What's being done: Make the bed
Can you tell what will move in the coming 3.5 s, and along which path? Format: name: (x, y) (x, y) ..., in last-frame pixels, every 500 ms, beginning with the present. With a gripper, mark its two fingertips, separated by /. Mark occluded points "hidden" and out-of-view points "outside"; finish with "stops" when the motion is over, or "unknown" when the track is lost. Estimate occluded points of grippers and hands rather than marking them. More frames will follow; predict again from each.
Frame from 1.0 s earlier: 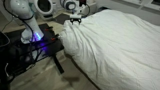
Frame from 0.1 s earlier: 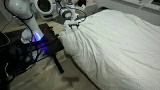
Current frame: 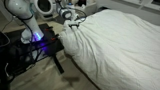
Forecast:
gripper: (77, 28)/(72, 29) (78, 30)/(73, 30) (79, 31)/(74, 32) (79, 32)/(75, 33) (78, 33)/(77, 33) (76, 33)/(75, 33) (70, 30)/(70, 30) (69, 28)/(69, 28)

